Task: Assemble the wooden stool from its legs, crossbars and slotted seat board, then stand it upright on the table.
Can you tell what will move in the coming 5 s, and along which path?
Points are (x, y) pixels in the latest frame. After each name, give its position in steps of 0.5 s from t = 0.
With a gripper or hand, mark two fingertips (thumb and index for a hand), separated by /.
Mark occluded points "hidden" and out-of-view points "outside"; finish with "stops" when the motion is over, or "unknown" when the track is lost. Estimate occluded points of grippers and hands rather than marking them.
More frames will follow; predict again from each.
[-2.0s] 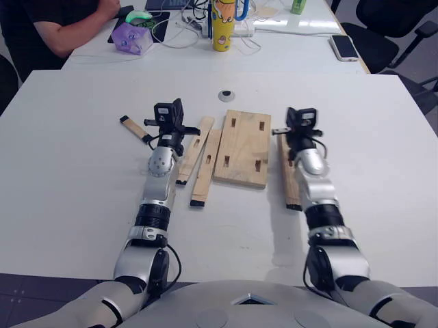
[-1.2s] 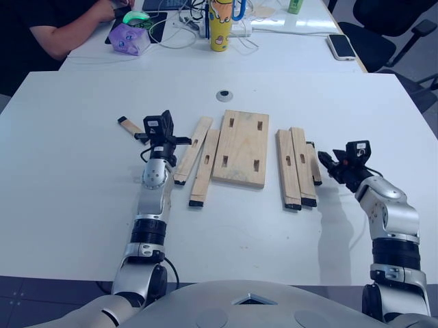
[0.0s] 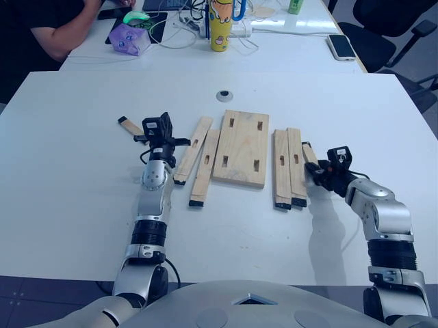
short wooden crossbar with black ends: (312, 162) (335, 140) (259, 120) (253, 125) (252, 128) (250, 130) (247, 131) (238, 130) (220, 125) (208, 125) (203, 132)
left gripper: (164, 113)/(167, 112) (179, 111)/(189, 109) (228, 102)/(232, 103) (236, 113)/(240, 115) (244, 115)/(248, 118) (243, 114)/(248, 116) (241, 112)/(246, 115) (229, 108)/(235, 111) (204, 99)/(211, 103) (188, 98)/(196, 102) (184, 107)/(192, 111)
right gripper: (305, 164)/(318, 160) (329, 148)/(342, 145) (256, 126)/(268, 121) (250, 134)/(262, 128) (250, 138)/(261, 131) (248, 140)/(259, 133) (245, 142)/(255, 133) (244, 144)/(256, 134) (248, 146)/(264, 135) (250, 146)/(269, 135) (250, 143)/(269, 133)
human hand on the left: (100, 0)/(106, 0) (96, 0)/(103, 0) (103, 0)/(109, 0) (104, 0)/(109, 5) (105, 1)/(111, 8) stops

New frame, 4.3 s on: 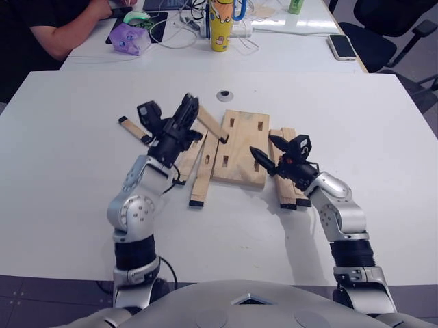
short wooden crossbar with black ends: (209, 122) (205, 129) (200, 136) (196, 143) (193, 145) (195, 145) (197, 145) (196, 143) stops
left gripper: (189, 94)/(197, 98) (185, 103)/(193, 107) (182, 113)/(190, 116) (179, 122)/(186, 125) (176, 123)/(183, 127) (184, 124)/(190, 127) (193, 123)/(200, 126) (183, 117)/(199, 121) (175, 90)/(194, 93) (176, 38)/(189, 40) (195, 34)/(201, 36)
right gripper: (250, 147)/(269, 136) (250, 144)/(269, 134) (251, 141)/(269, 132) (251, 139)/(270, 131) (251, 138)/(270, 130) (249, 142)/(268, 134) (246, 148)/(265, 140) (245, 147)/(264, 139) (244, 146)/(263, 138) (242, 145)/(261, 138) (240, 144)/(259, 136)

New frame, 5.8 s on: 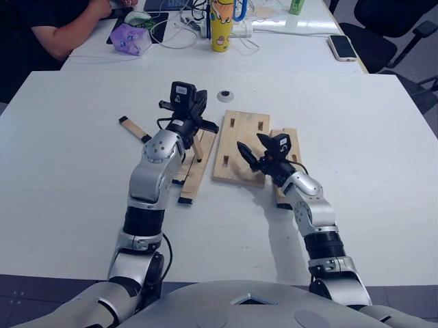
left gripper: (201, 91)/(206, 90) (173, 26)/(179, 26) (175, 33)/(182, 34) (185, 58)/(191, 58) (196, 83)/(201, 83) (192, 113)/(205, 114) (185, 144)/(209, 146) (188, 163)/(215, 166) (187, 172)/(214, 175) (183, 176)/(208, 180) (183, 174)/(202, 177)
right gripper: (237, 141)/(257, 133) (237, 143)/(256, 134) (236, 143)/(255, 135) (235, 144)/(254, 135) (234, 144)/(253, 136) (248, 136)/(268, 131) (266, 125)/(287, 125) (272, 125)/(292, 125) (270, 129)/(290, 129) stops
human hand on the left: (107, 1)/(112, 8) (106, 1)/(111, 8) (105, 1)/(110, 6) (103, 0)/(109, 3) (102, 0)/(108, 1) (101, 0)/(107, 0) (101, 0)/(107, 0) (102, 0)/(108, 0) (103, 0)/(109, 2) (105, 0)/(110, 6) (107, 1)/(112, 7)

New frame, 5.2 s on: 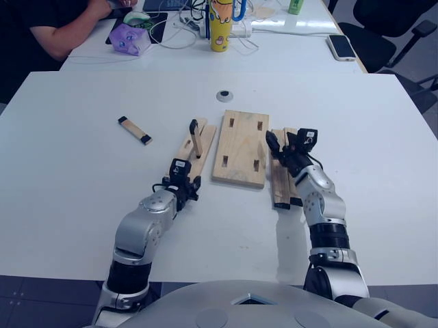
short wooden crossbar with black ends: (196, 139) (203, 74) (203, 67) (214, 81) (225, 96) (235, 106) (311, 60) (335, 36) (304, 57) (278, 81) (256, 100)
slotted wooden stool leg: (196, 161) (215, 111) (234, 107) (242, 121) (250, 136) (258, 142) (326, 97) (342, 74) (314, 90) (298, 109) (285, 120)
wooden seat board with four slots: (242, 148) (242, 148) (242, 148) (242, 148) (242, 148) (242, 148) (242, 148) (242, 148) (236, 147) (227, 145) (223, 144)
left gripper: (183, 174)/(199, 176) (191, 125)/(209, 132) (196, 128)/(211, 136) (203, 140)/(217, 149) (210, 152)/(222, 161) (214, 150)/(221, 159) (224, 154)/(231, 180) (241, 157)/(244, 193) (240, 154)/(242, 186) (225, 151)/(234, 181) (219, 150)/(232, 178)
right gripper: (268, 131)/(287, 132) (272, 103)/(285, 105) (276, 98)/(296, 85) (273, 105)/(289, 96) (270, 111)/(282, 108) (273, 116)/(283, 114) (348, 79)/(353, 72) (368, 61)/(372, 52) (337, 75)/(340, 68) (315, 90)/(317, 86) (294, 96)/(295, 99)

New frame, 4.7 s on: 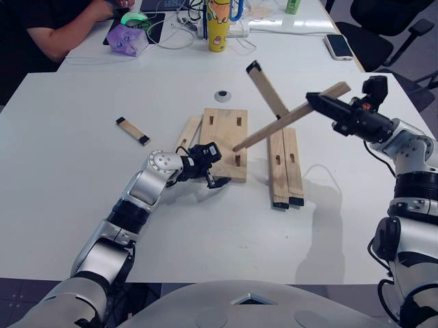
short wooden crossbar with black ends: (268, 91) (248, 107) (239, 116) (233, 124) (225, 131) (220, 129) (215, 133) (215, 135) (216, 137) (220, 137) (223, 135)
slotted wooden stool leg: (291, 117) (281, 121) (275, 124) (271, 125) (264, 129) (258, 127) (252, 131) (253, 132) (254, 134) (258, 135) (261, 132)
right gripper: (306, 96)/(307, 93) (286, 96)/(286, 104) (276, 100)/(276, 113) (268, 105)/(269, 121) (258, 111)/(259, 130) (251, 106)/(250, 123) (244, 109)/(242, 126) (263, 121)/(262, 138) (282, 133)/(283, 150) (325, 0)/(333, 0) (262, 37)/(265, 34)
human hand on the left: (109, 3)/(114, 12) (109, 5)/(114, 14) (109, 6)/(113, 16) (108, 7)/(112, 17) (106, 8)/(111, 20) (107, 9)/(112, 20) (108, 10)/(113, 22) (109, 10)/(113, 22) (109, 10)/(114, 22) (113, 9)/(118, 20) (114, 8)/(119, 18)

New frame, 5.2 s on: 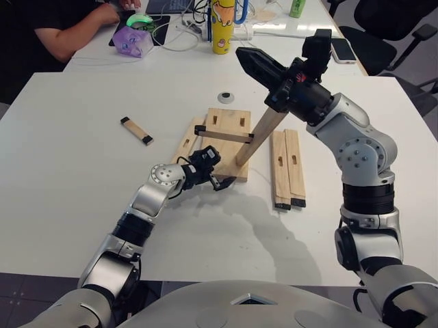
short wooden crossbar with black ends: (224, 135) (225, 133) (215, 130) (205, 126) (224, 130) stops
slotted wooden stool leg: (263, 131) (264, 128) (253, 125) (242, 120) (262, 120) stops
slotted wooden stool leg: (281, 169) (281, 169) (279, 168) (280, 169) (282, 169) (287, 169) (289, 166) (299, 163) (299, 181) (281, 218) (257, 204)
slotted wooden stool leg: (295, 167) (295, 167) (292, 166) (294, 167) (297, 167) (302, 167) (305, 167) (317, 169) (325, 170) stops
wooden seat board with four slots: (226, 144) (226, 143) (218, 141) (210, 137) (222, 139) stops
left gripper: (216, 152)/(236, 177) (216, 150)/(239, 176) (206, 150)/(230, 173) (195, 150)/(220, 171) (208, 153)/(234, 177) (206, 152)/(231, 176) (207, 152)/(231, 176) (213, 167)/(237, 190) (222, 174)/(245, 195) (232, 168)/(253, 187) (233, 167)/(251, 178)
right gripper: (236, 51)/(238, 48) (322, 40)/(327, 38) (284, 139)/(292, 137) (269, 156)/(283, 154) (269, 163)/(284, 162) (274, 164)/(294, 162) (280, 160)/(296, 157) (293, 161)/(304, 158) (296, 182)/(302, 177) (280, 216)/(284, 210) (257, 201)/(259, 197)

